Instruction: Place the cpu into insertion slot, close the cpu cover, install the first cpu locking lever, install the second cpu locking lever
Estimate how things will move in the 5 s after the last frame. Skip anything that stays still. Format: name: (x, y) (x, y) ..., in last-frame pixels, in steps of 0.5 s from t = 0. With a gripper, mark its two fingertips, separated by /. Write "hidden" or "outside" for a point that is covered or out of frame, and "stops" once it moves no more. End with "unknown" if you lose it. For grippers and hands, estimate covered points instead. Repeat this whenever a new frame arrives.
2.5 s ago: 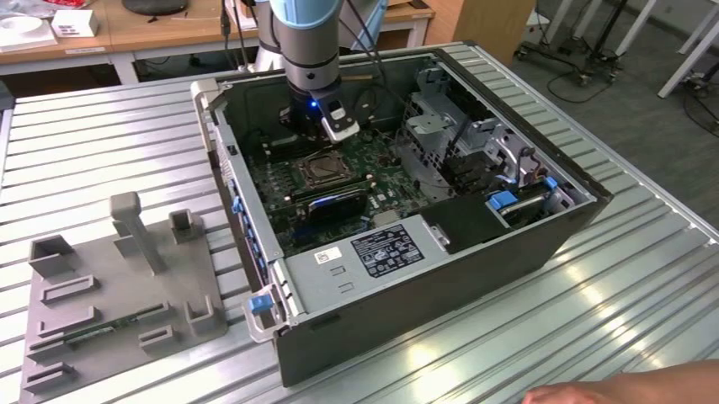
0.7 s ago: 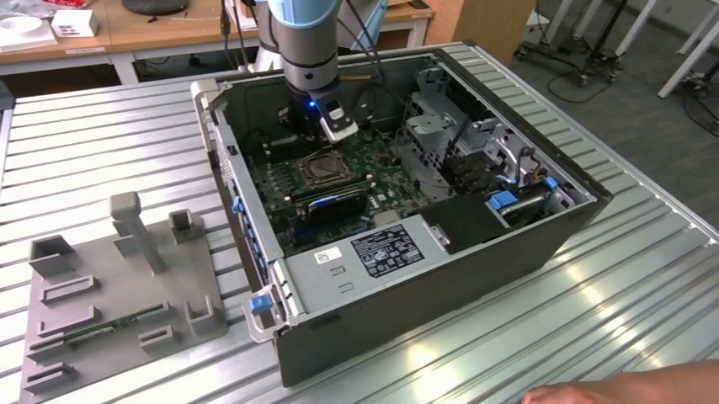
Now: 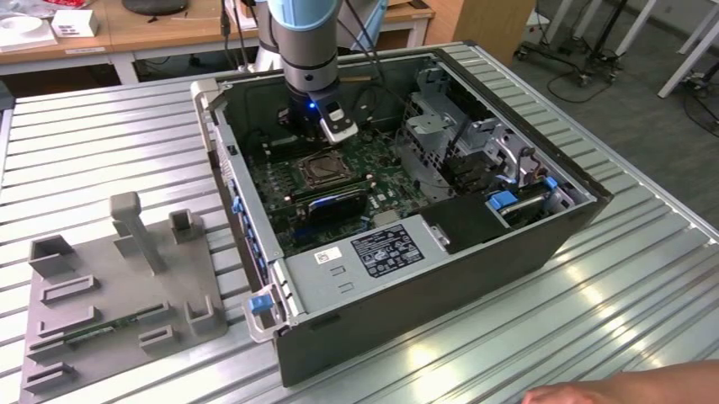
gripper: (321, 149)/(321, 149) (321, 149)/(321, 149) (321, 149)/(321, 149) (321, 149)/(321, 149) (321, 149)/(320, 149) (321, 149)/(320, 149) (321, 148)/(320, 148) (321, 144)/(320, 144) (321, 138)/(321, 138) (321, 133)/(321, 133) (322, 130)/(321, 130)

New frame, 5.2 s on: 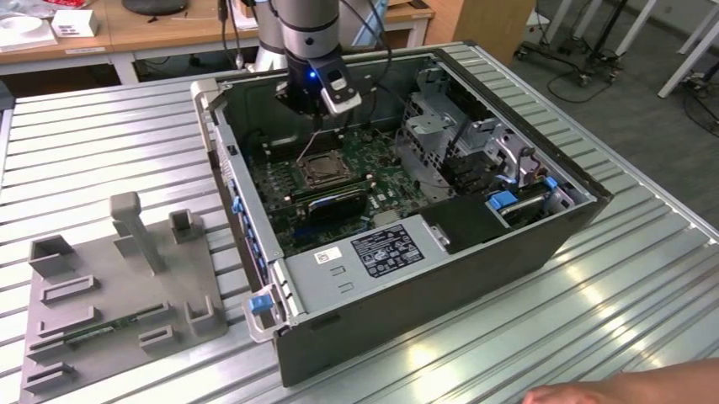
gripper: (322, 129)/(321, 129) (322, 126)/(321, 126) (322, 124)/(321, 124) (322, 125)/(322, 125) (322, 127)/(322, 127) (323, 132)/(322, 132) (322, 136)/(322, 136) (319, 138)/(319, 138) (317, 140)/(317, 140) (313, 144)/(313, 144) (312, 147)/(312, 147)

